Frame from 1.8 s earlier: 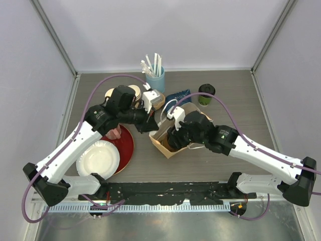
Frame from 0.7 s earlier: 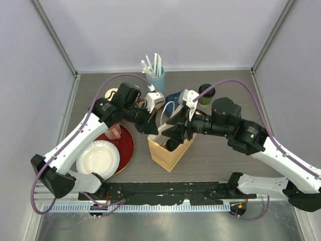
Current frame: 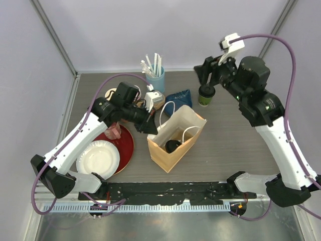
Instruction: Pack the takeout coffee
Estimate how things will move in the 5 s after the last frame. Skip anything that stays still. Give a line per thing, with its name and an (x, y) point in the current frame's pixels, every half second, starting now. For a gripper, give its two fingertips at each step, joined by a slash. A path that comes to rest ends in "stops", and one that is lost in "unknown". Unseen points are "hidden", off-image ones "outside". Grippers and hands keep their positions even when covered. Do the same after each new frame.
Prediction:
green coffee cup with black lid: (206, 95) (206, 95) (206, 95) (205, 95) (206, 93) (207, 95) (210, 100) stops
brown paper bag: (176, 139) (174, 139) (173, 139) (172, 138) (172, 138) (172, 138) (172, 138) (168, 134) (164, 132) (161, 132) (160, 132)
brown coffee cup with black lid: (172, 147) (170, 147) (168, 147) (168, 146) (168, 146) (168, 146) (167, 146) (162, 143) (157, 140) stops
robot's left gripper: (158, 132)/(158, 132) (156, 132)/(156, 132) (154, 130)/(154, 130) (154, 130)/(154, 130) (155, 129)/(155, 130) (155, 130)/(155, 130) (155, 130)/(155, 130) (153, 126)/(153, 126) (148, 120)/(148, 120) (145, 121)/(145, 121) (145, 121)/(145, 121)
robot's right gripper: (195, 67)/(208, 62) (229, 71)/(240, 72) (210, 88)/(216, 83) (205, 96)/(208, 89) (203, 96)/(205, 91) (204, 94)/(204, 93) (205, 95)/(206, 93) (201, 102)/(211, 92) (199, 92)/(202, 78) (199, 101)/(199, 89) (203, 104)/(203, 91)

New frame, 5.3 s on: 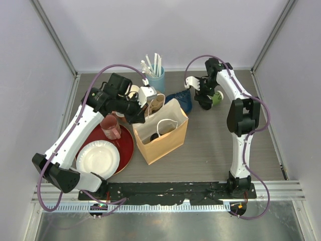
green coffee cup with black lid: (212, 99) (212, 100) (213, 102) (213, 103) (215, 101) (214, 99) (212, 96) (214, 100) hidden hidden (229, 99)
robot's right gripper: (203, 105)/(203, 92) (200, 104)/(201, 93) (200, 102)/(201, 96) (201, 103)/(203, 98) (203, 98)/(207, 92) (211, 102)/(220, 91) (205, 99)/(211, 87) (203, 106)/(207, 96) (206, 105)/(211, 94) (222, 97)/(237, 96) (226, 105)/(236, 111)

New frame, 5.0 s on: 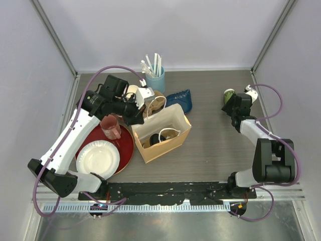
green coffee cup with black lid: (229, 99) (229, 99) (229, 99) (233, 100) (236, 100) (231, 104) (219, 112) (212, 119) (207, 124) (202, 123) (198, 122)
robot's right gripper: (227, 106)/(235, 111) (227, 105)/(232, 108) (227, 104)/(231, 106) (229, 104)/(229, 104) (231, 106)/(231, 106) (226, 109)/(226, 109) (218, 120)/(218, 120) (209, 122)/(209, 122) (205, 124)/(205, 124) (201, 125)/(201, 125) (195, 122)/(195, 122)

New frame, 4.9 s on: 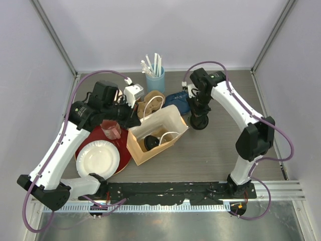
green coffee cup with black lid: (198, 121) (198, 134) (198, 147) (197, 158) (206, 149) (215, 146) (222, 151) (229, 162) (223, 161) (215, 160) (213, 163)
brown paper bag: (156, 135) (156, 133) (156, 132) (156, 132) (155, 130) (156, 129) (152, 125) stops
brown coffee cup with black lid: (150, 143) (151, 141) (151, 141) (151, 141) (151, 140) (151, 138) (148, 134) stops
robot's left gripper: (141, 123)/(141, 123) (141, 121)/(141, 121) (142, 119)/(142, 119) (142, 119)/(142, 119) (141, 119)/(141, 119) (141, 119)/(141, 119) (138, 117)/(138, 117) (136, 119)/(138, 120) (127, 117)/(137, 121) (126, 106)/(137, 112) (128, 103)/(139, 111)
robot's right gripper: (195, 123)/(195, 123) (199, 134)/(199, 134) (194, 152)/(194, 152) (192, 157)/(192, 157) (189, 149)/(189, 149) (212, 116)/(230, 119) (222, 126)/(239, 135) (228, 144)/(242, 157) (223, 143)/(236, 154) (212, 132)/(226, 138) (192, 131)/(200, 124)

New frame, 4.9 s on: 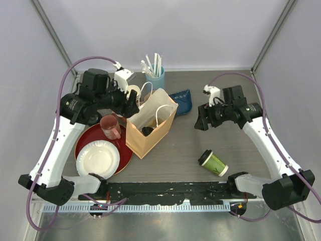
green coffee cup with black lid: (213, 163) (211, 167) (211, 167) (211, 166) (211, 167) (211, 168) (211, 169) (211, 169) (210, 168) (207, 162) (202, 152)
robot's left gripper: (129, 103)/(139, 110) (117, 116)/(128, 126) (117, 118)/(128, 127) (119, 117)/(130, 126) (120, 117)/(130, 126) (118, 118)/(129, 127) (119, 121)/(130, 130) (116, 122)/(127, 131) (115, 122)/(127, 131) (121, 122)/(131, 133) (134, 121)/(138, 135)
robot's right gripper: (195, 127)/(205, 122) (191, 158)/(191, 145) (203, 174)/(200, 157) (202, 170)/(202, 152) (207, 163)/(210, 145) (214, 171)/(218, 154) (209, 175)/(214, 158) (206, 175)/(211, 159) (206, 173)/(210, 159) (206, 170)/(209, 155) (200, 159)/(203, 141)

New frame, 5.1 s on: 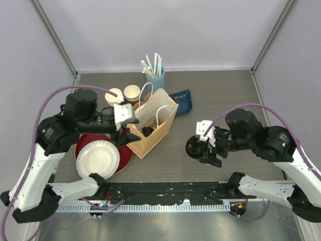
green coffee cup with black lid: (201, 149) (188, 146) (184, 145) (185, 140) (194, 121) (204, 101) (204, 92) (202, 90) stops
robot's left gripper: (140, 123)/(142, 138) (158, 146)/(150, 157) (169, 145)/(162, 154) (174, 136)/(169, 151) (170, 121)/(170, 138) (162, 119)/(163, 136) (158, 116)/(160, 133) (158, 114)/(159, 130) (159, 113)/(160, 130) (154, 110)/(156, 127) (127, 93)/(138, 109)
robot's right gripper: (200, 159)/(201, 141) (188, 156)/(185, 137) (184, 156)/(179, 136) (184, 149)/(186, 131) (200, 98)/(214, 92) (202, 98)/(215, 95) (198, 92)/(210, 89) (196, 92)/(208, 88) (194, 96)/(207, 91) (201, 94)/(214, 86) (204, 57)/(213, 53)

